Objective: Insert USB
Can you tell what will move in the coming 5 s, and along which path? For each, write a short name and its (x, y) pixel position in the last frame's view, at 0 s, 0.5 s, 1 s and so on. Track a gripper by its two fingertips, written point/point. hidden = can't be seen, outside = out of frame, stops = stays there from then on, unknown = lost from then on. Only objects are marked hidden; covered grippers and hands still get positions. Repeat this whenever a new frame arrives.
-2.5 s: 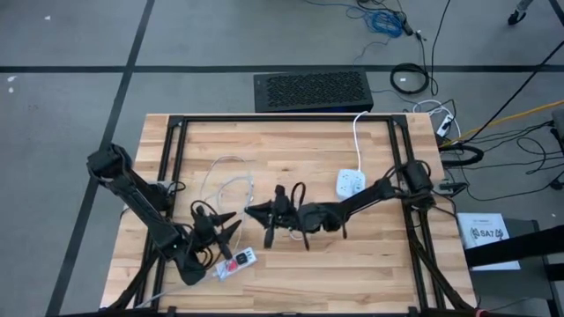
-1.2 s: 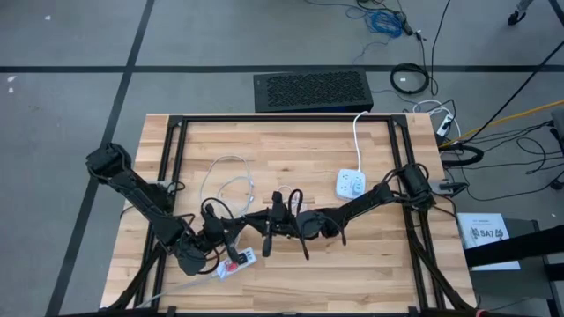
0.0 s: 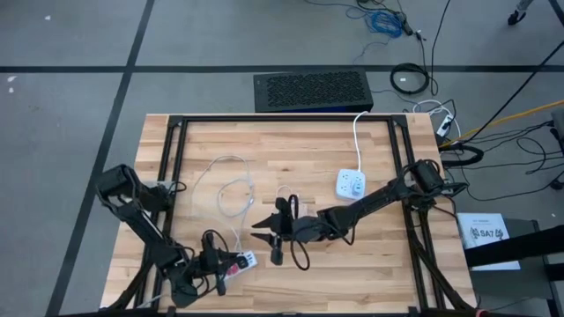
robot's left gripper: (243, 255)/(244, 256) (237, 256)/(238, 257) (234, 262)/(234, 263) (240, 258)/(240, 259) (241, 258)/(241, 259) (239, 255)/(240, 265) (217, 275)/(216, 280) (228, 272)/(228, 272) (229, 267)/(229, 267) stops
robot's right gripper: (251, 232)/(252, 226) (255, 247)/(255, 240) (244, 248)/(244, 241) (237, 254)/(237, 248) (230, 254)/(230, 254) (233, 251)/(233, 250) (247, 254)/(247, 254) (238, 259)/(238, 259) stops

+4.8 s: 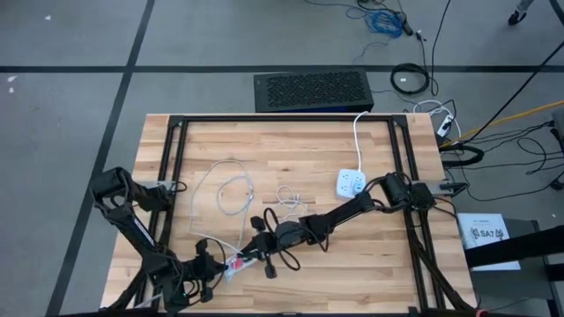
robot's left gripper: (229, 267)/(229, 267) (229, 267)/(229, 267) (229, 267)/(229, 267) (229, 267)/(229, 267) (229, 267)/(229, 267) (230, 267)/(230, 267) (230, 267)/(230, 267) (223, 275)/(223, 276) (215, 283)/(215, 284) (211, 264)/(211, 265) (228, 208)/(228, 208)
robot's right gripper: (237, 256)/(237, 256) (238, 254)/(238, 254) (238, 255)/(238, 255) (241, 261)/(241, 261) (242, 257)/(242, 257) (243, 257)/(243, 256) (244, 260)/(243, 253) (255, 260)/(251, 250) (278, 236)/(277, 225) (284, 226)/(283, 216) (301, 228)/(300, 218)

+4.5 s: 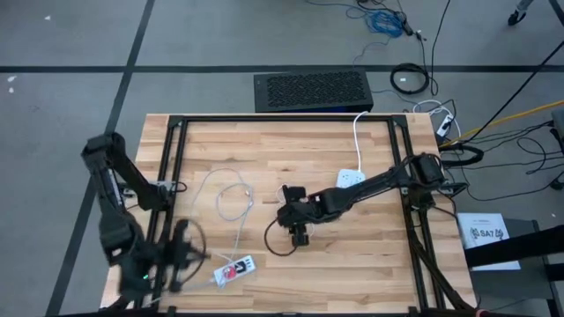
short knotted white USB cable: (290, 210) (290, 210) (290, 210) (290, 210) (290, 210) (290, 210) (290, 210) (290, 211) (295, 209) (302, 206) (299, 202)
robot's left gripper: (211, 264)/(211, 265) (228, 208)/(228, 208) (243, 220)/(243, 220) (253, 219)/(253, 219) (277, 230)/(274, 233) (293, 231)/(288, 238) (294, 231)/(289, 238) (290, 236)/(288, 238) (296, 237)/(295, 238) (307, 210)/(307, 211) (308, 202)/(308, 203)
robot's right gripper: (284, 226)/(283, 216) (301, 228)/(300, 218) (297, 241)/(297, 232) (304, 240)/(304, 240) (309, 234)/(309, 234) (307, 240)/(307, 240) (305, 242)/(305, 242) (304, 242)/(304, 242) (306, 221)/(306, 219) (317, 210)/(318, 206) (303, 200)/(305, 195)

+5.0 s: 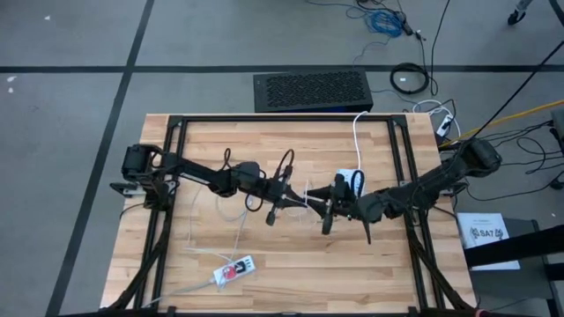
short knotted white USB cable: (299, 202) (300, 199) (305, 200) (307, 198) (309, 197) (316, 198) (320, 197) (321, 196) stops
robot's left gripper: (308, 202)/(308, 203) (309, 197)/(308, 198) (309, 197)/(309, 198) (309, 195)/(309, 196) stops
robot's right gripper: (303, 200)/(305, 195) (310, 214)/(313, 202) (310, 204)/(313, 196) (305, 194)/(307, 189) (312, 191)/(312, 191) (342, 187)/(342, 187) (353, 184)/(353, 184) (356, 183)/(356, 183) (356, 188)/(356, 188) (356, 189)/(356, 189) (357, 183)/(357, 183)

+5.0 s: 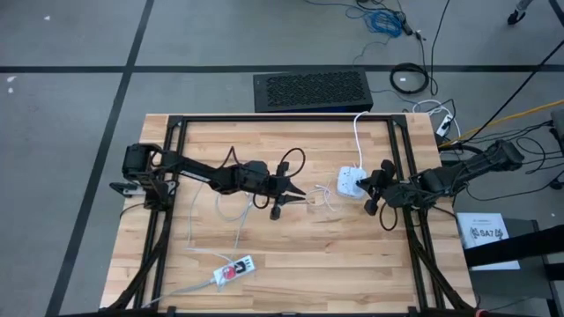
short knotted white USB cable: (323, 194) (324, 195) (325, 195) (321, 194) (307, 197) stops
square white power hub: (352, 181) (349, 181) (349, 181) (345, 183) (326, 189) (330, 183) stops
robot's left gripper: (306, 194)/(305, 198) (305, 196)/(304, 200) (299, 198)/(299, 201) (298, 196)/(297, 196) (293, 199)/(293, 199) (283, 197)/(283, 198) stops
robot's right gripper: (357, 183)/(357, 183) (350, 186)/(350, 186) (350, 180)/(350, 180) (355, 177)/(355, 177) (332, 187)/(332, 187) (329, 189)/(329, 189) (329, 184)/(329, 184) stops

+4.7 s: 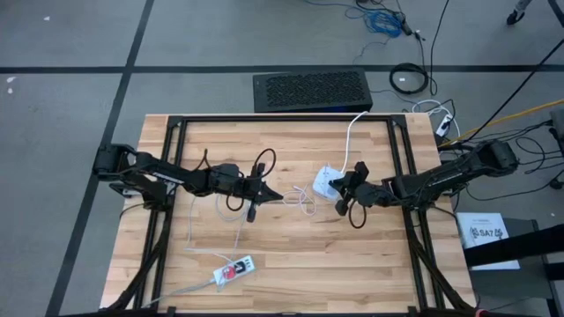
robot's left gripper: (283, 197)/(283, 198) (283, 197)/(283, 198) (283, 198)/(283, 198) (283, 198)/(283, 198) (283, 198)/(283, 198) (283, 198)/(283, 198) (283, 198)/(283, 199) (283, 198)/(283, 199) (279, 187)/(279, 187) (254, 164)/(254, 164) (235, 163)/(235, 164)
robot's right gripper: (332, 185)/(332, 185) (333, 186)/(333, 186) (333, 188)/(334, 186) (330, 188)/(333, 183) (335, 185)/(338, 180) (334, 185)/(335, 185) (334, 187)/(334, 187) (336, 188)/(337, 187) (341, 187)/(344, 183) (336, 170)/(336, 170) (338, 155)/(338, 155)

